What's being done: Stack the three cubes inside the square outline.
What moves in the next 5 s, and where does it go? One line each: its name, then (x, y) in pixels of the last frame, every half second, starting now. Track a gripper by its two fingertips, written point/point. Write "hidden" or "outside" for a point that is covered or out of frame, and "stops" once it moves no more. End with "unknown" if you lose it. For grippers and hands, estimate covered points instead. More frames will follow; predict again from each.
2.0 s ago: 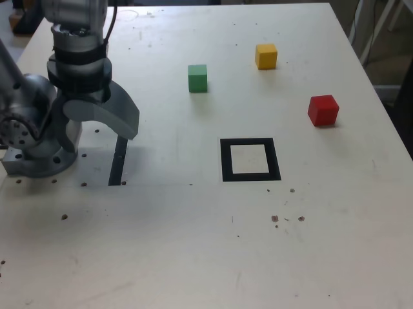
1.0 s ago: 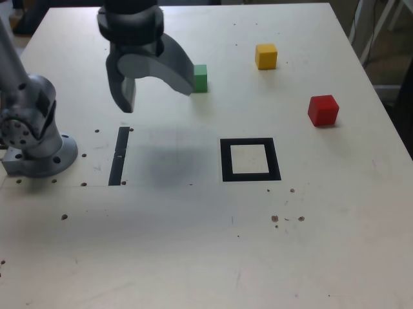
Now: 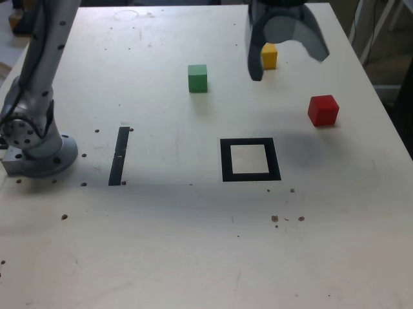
red cube: (323, 111) (323, 111) (323, 111) (323, 111) (323, 111) (323, 110) (311, 103) (280, 86) (254, 111) (241, 135) (245, 145)
gripper: (316, 76)/(260, 73) (371, 77)/(314, 79) (364, 97)/(311, 96) (351, 116)/(306, 113) (340, 121)/(309, 119) (333, 119)/(316, 119) (324, 105)/(313, 104) (280, 89)/(267, 88) (245, 127)/(232, 126) (238, 144)/(225, 143) (247, 153)/(235, 153)

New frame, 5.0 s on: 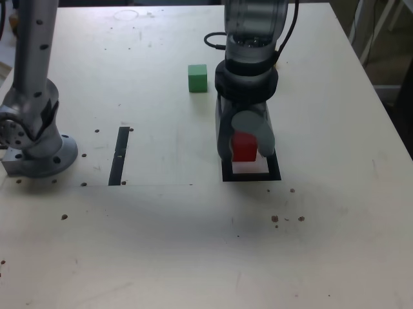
gripper: (247, 153)/(235, 153) (261, 156)/(239, 156) (286, 155)/(232, 155) (285, 134)/(229, 135) (288, 35)/(239, 47) (286, 37)/(246, 43) (282, 55)/(246, 54) (280, 63)/(253, 61) (277, 64)/(260, 64) (273, 63)/(261, 63) (273, 62)/(258, 62)

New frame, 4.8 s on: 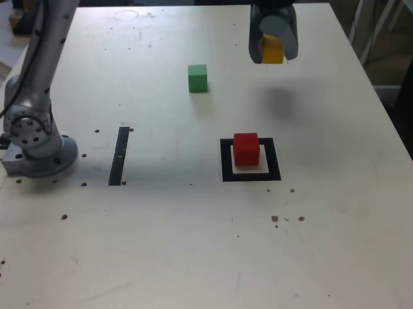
yellow cube: (272, 49) (260, 80) (247, 112) (243, 126) (245, 129) stops
gripper: (281, 57)/(268, 57) (256, 104)/(240, 102) (257, 130)/(241, 129) (250, 133)/(234, 133) (254, 138)/(237, 138) (266, 138)/(238, 138) (288, 140)/(235, 140) (260, 103)/(203, 101) (230, 64)/(179, 62) (218, 79)/(175, 74) (209, 86)/(180, 82)

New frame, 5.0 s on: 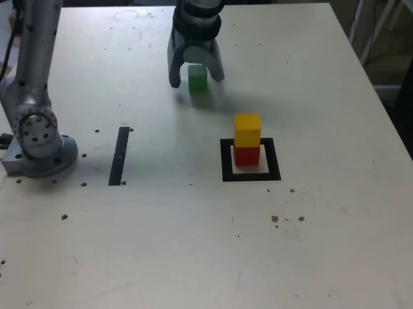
green cube: (197, 79) (197, 78) (194, 68) (205, 55) (223, 64) (236, 82) (237, 105) (236, 101) (244, 107) (245, 109) (248, 111)
gripper: (209, 86)/(180, 82) (205, 91)/(187, 88) (196, 79)/(185, 78) (208, 67)/(197, 67) (228, 74)/(216, 72) (237, 95)/(225, 93) (238, 118)/(226, 115) (237, 113)/(225, 110) (247, 120)/(234, 117) (265, 126)/(232, 119) (290, 128)/(232, 117)

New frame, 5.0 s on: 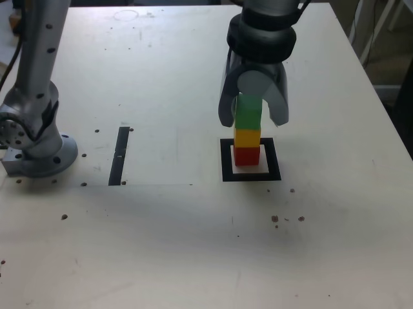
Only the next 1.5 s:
gripper: (290, 128)/(232, 117) (272, 87)/(207, 78) (202, 80)/(138, 69) (160, 117)/(102, 103)

